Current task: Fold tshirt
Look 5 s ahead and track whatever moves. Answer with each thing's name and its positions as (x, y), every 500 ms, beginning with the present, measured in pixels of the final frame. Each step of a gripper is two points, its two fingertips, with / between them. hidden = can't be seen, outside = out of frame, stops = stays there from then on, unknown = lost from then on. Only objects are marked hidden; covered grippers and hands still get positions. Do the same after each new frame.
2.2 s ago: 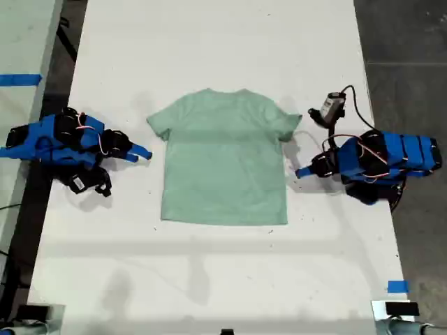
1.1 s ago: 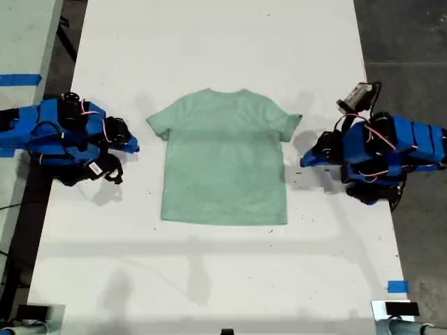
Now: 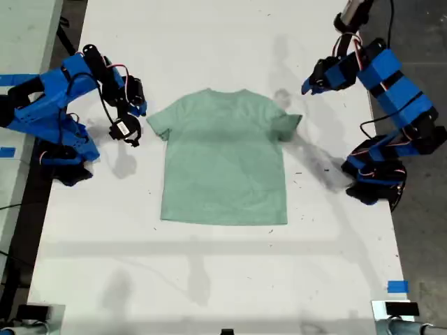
left gripper: (145, 114)/(141, 116) (145, 114)/(141, 116) (145, 114)/(141, 116) (144, 114)/(139, 116) (142, 115)/(138, 117) (143, 116)/(139, 118) (144, 117)/(140, 119) (151, 117)/(142, 119) (172, 110)/(148, 113) (182, 106)/(155, 110) (180, 116)/(168, 118)
right gripper: (302, 91)/(312, 94) (283, 102)/(307, 106) (283, 119)/(297, 122) (290, 119)/(294, 121) (280, 116)/(283, 118) (242, 121)/(245, 123) (214, 122)/(242, 127) (250, 107)/(272, 112) (273, 118)/(288, 122) (276, 119)/(291, 124) (276, 120)/(291, 125)

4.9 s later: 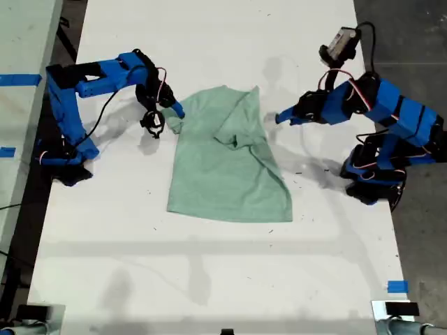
green t-shirt: (224, 158) (218, 154) (215, 151) (219, 153) (219, 153) (219, 153) (219, 153) (221, 153) (223, 152) (221, 151) (217, 150)
left gripper: (183, 117)/(163, 119) (170, 112)/(165, 114) (181, 107)/(178, 109) (217, 111)/(207, 113) (216, 116)/(195, 114) (185, 123)/(167, 119) (169, 142)/(155, 140) (176, 147)/(156, 144) stops
right gripper: (276, 119)/(291, 124) (277, 121)/(291, 126) (278, 123)/(292, 128) (279, 125)/(293, 130) (278, 130)/(293, 134) (280, 141)/(292, 144) (278, 160)/(290, 161) (269, 177)/(284, 176) (272, 179)/(275, 181) (256, 176)/(260, 177) (236, 182)/(245, 183)

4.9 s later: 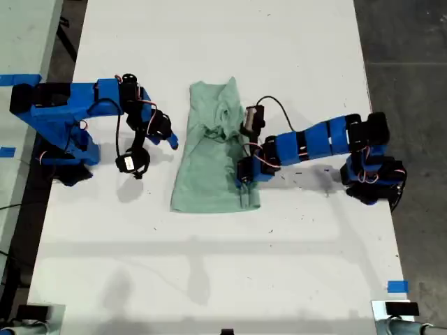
left gripper: (176, 147)/(156, 144) (177, 150)/(158, 147) (186, 160)/(167, 156) (187, 167)/(172, 165) (179, 170)/(171, 170) (187, 168)/(183, 169) (216, 173)/(201, 172) (222, 178)/(198, 175) (209, 180)/(181, 176) (195, 181)/(165, 176) (203, 189)/(174, 183)
right gripper: (237, 184)/(242, 185) (232, 175)/(258, 176) (241, 168)/(274, 170) (248, 167)/(280, 169) (248, 169)/(279, 171) (248, 169)/(278, 172) (248, 169)/(278, 172) (246, 171)/(276, 174) (243, 176)/(273, 177) (240, 180)/(271, 181) (228, 189)/(260, 188)

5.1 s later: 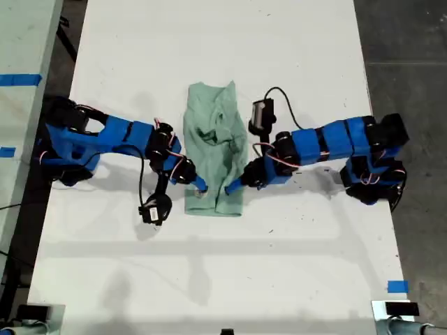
green t-shirt: (214, 149) (214, 149) (215, 154) (219, 174) (219, 171) (220, 141) (218, 132) stops
left gripper: (205, 191)/(177, 185) (202, 194)/(189, 193) (196, 196)/(193, 197) (194, 207)/(191, 208) (194, 186)/(191, 187) (199, 125)/(193, 126) (198, 113)/(180, 113) (182, 105)/(166, 102) (153, 128)/(148, 129) (145, 149)/(142, 151) (145, 153)/(141, 155)
right gripper: (226, 191)/(257, 189) (224, 203)/(240, 200) (236, 203)/(240, 204) (246, 211)/(249, 212) (245, 187)/(248, 189) (243, 125)/(249, 127) (241, 122)/(261, 122) (258, 118)/(282, 120) (286, 147)/(298, 151) (296, 174)/(298, 176) (295, 174)/(298, 177)

